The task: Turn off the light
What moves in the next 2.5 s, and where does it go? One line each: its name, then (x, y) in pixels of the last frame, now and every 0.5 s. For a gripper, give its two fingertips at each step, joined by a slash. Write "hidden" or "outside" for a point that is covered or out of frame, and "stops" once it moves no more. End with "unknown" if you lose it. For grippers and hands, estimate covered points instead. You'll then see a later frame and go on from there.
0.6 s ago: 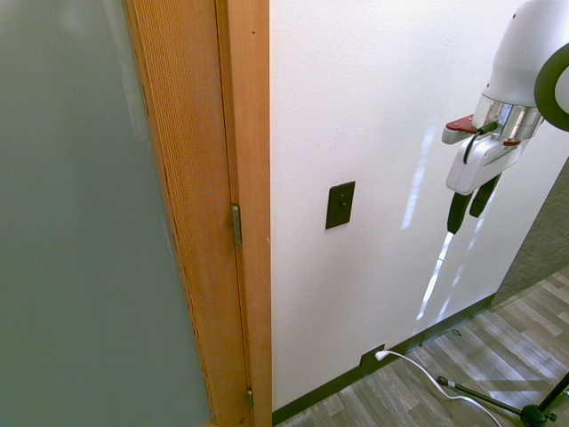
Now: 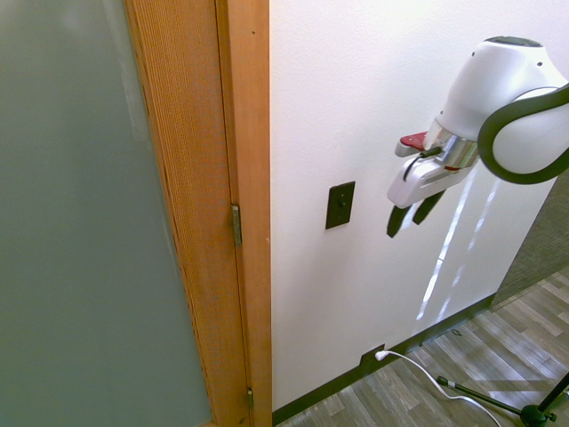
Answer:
robot gripper: (390, 237)/(416, 223) (347, 211)/(376, 202) (345, 211)/(367, 204) (343, 211)/(358, 205) (343, 210)/(350, 207) (344, 214)/(348, 212)

